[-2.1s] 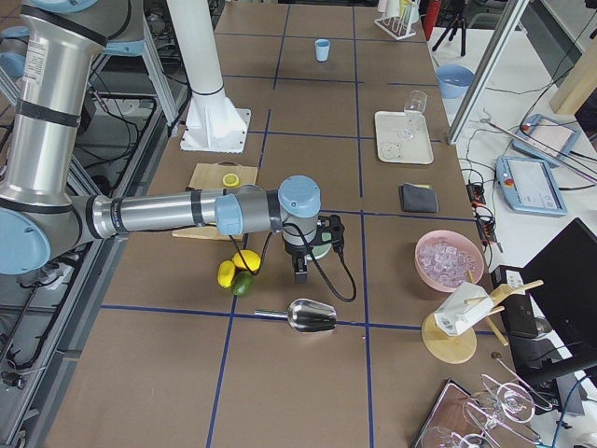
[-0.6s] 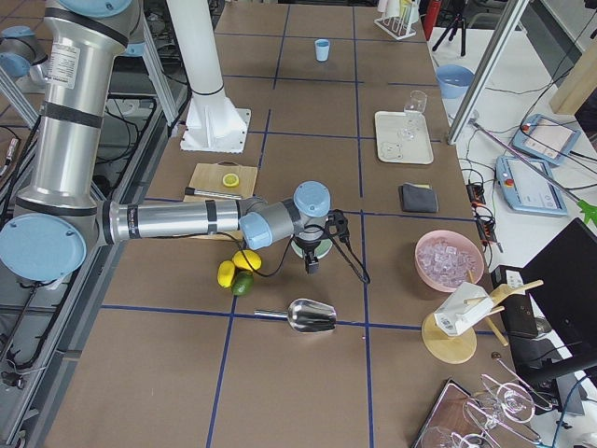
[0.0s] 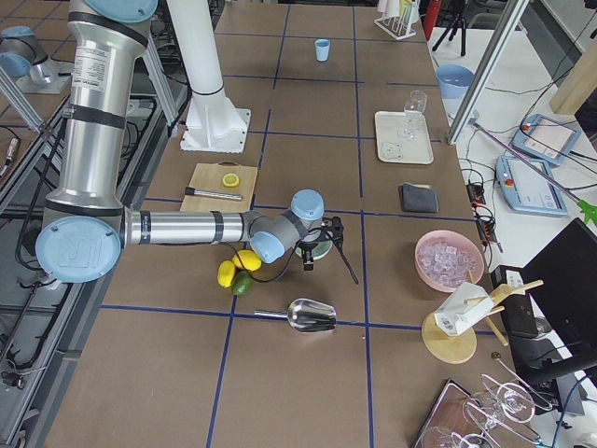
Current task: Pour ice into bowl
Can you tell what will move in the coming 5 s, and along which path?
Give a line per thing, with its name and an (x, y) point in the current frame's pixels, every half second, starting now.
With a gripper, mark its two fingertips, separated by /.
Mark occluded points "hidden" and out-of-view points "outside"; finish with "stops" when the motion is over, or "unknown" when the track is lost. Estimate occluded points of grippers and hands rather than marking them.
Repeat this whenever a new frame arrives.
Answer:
pale green bowl: (312, 244) (314, 215) (316, 187) (317, 159) (312, 130) (309, 108) stops
robot's left gripper: outside outside outside outside outside outside outside outside/(326, 5) (338, 2)/(333, 9) (334, 16)/(329, 22) (325, 25)/(321, 29)
robot's right gripper: (305, 242)/(307, 265) (308, 254)/(309, 266) (315, 222)/(315, 223) (311, 150)/(311, 151) (304, 119)/(304, 120) (303, 119)/(303, 120) (310, 110)/(307, 117) (327, 106)/(317, 126) (332, 135)/(324, 156) (333, 153)/(326, 175) (333, 154)/(325, 176)

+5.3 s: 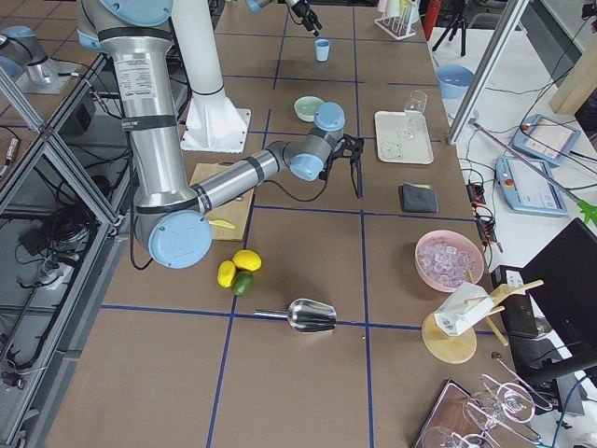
robot's left gripper: (320, 27)/(317, 34) (315, 33)/(313, 41) (312, 41)/(310, 50) (314, 44)/(313, 53) (317, 44)/(317, 54) (322, 45)/(322, 55) (327, 44)/(327, 54) (330, 46)/(331, 54) (336, 41)/(334, 50) (335, 46)/(330, 58) (331, 58)/(325, 73)

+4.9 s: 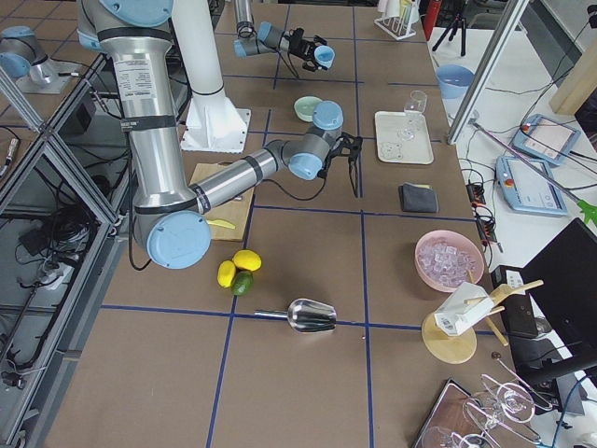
light blue cup: (324, 57) (319, 66) (315, 75) (311, 80) (308, 83) (310, 79) (316, 72) (321, 64) (323, 52) (324, 40) (324, 42)
robot's left gripper: (331, 56)/(325, 70) (325, 67)/(320, 80) (322, 71)/(318, 80) (316, 80)/(312, 86) (314, 80)/(311, 86) (318, 76)/(315, 83) (329, 75)/(323, 86) (328, 63)/(322, 76) (325, 50)/(325, 60) (326, 39)/(327, 46) (325, 40)/(328, 47)
robot's right gripper: (331, 152)/(324, 175) (331, 156)/(323, 178) (331, 157)/(323, 179) (331, 158)/(323, 180) (331, 157)/(323, 179) (333, 153)/(325, 175) (333, 150)/(325, 173) (334, 147)/(326, 170) (334, 146)/(327, 169) (334, 144)/(328, 167) (334, 140)/(327, 163)

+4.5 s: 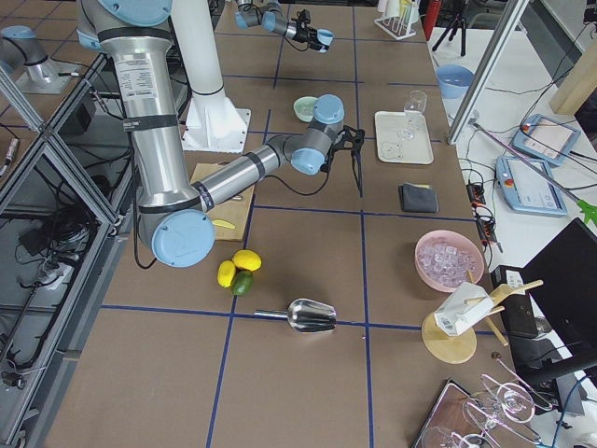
robot's left gripper: (326, 39)/(327, 46) (325, 40)/(328, 47) (327, 42)/(329, 49) (327, 44)/(329, 51) (327, 43)/(329, 53) (324, 44)/(327, 55) (317, 44)/(318, 55) (314, 37)/(315, 48) (315, 27)/(315, 39) (322, 20)/(321, 32) (332, 16)/(330, 29)
robot's right gripper: (334, 144)/(328, 167) (334, 140)/(327, 163) (333, 138)/(327, 162) (333, 137)/(326, 161) (333, 137)/(326, 160) (333, 136)/(326, 159) (333, 136)/(326, 159) (332, 135)/(326, 159) (332, 135)/(326, 159) (331, 130)/(325, 153) (328, 122)/(323, 145)

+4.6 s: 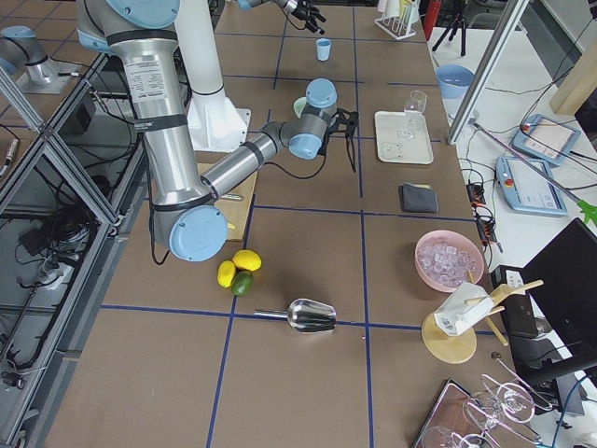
pale green bowl: (309, 108) (309, 108) (309, 108) (309, 108) (309, 109) (310, 109) (312, 107) (313, 105) (315, 151) (316, 198) (313, 220)
robot's left gripper: (324, 20)/(322, 31) (334, 14)/(331, 27) outside/(337, 11) outside stops
robot's right gripper: (330, 128)/(324, 151) (327, 120)/(322, 142) (317, 105)/(311, 125) (310, 98)/(304, 114) (307, 104)/(302, 118) (303, 114)/(300, 123) (304, 115)/(304, 116) (308, 121)/(308, 122) (311, 165)/(310, 166) (313, 214)/(313, 215) (313, 238)/(313, 239)

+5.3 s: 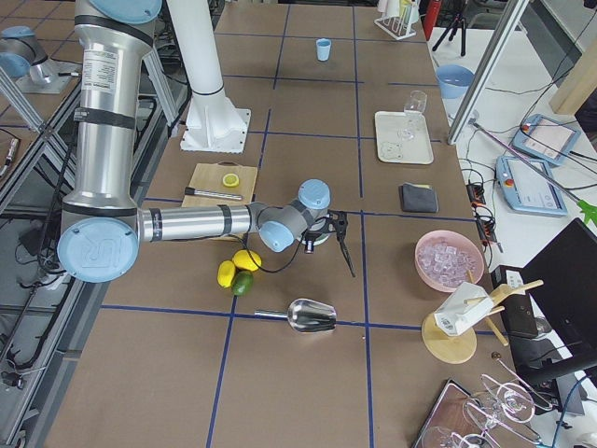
robot's right gripper: (309, 244)/(309, 245) (312, 237)/(311, 249) (335, 236)/(330, 264) (346, 256)/(347, 286) (347, 252)/(348, 283) (348, 248)/(352, 277) (345, 245)/(350, 274) (339, 249)/(344, 278) (340, 251)/(344, 280) (341, 244)/(346, 274) (330, 241)/(334, 271)

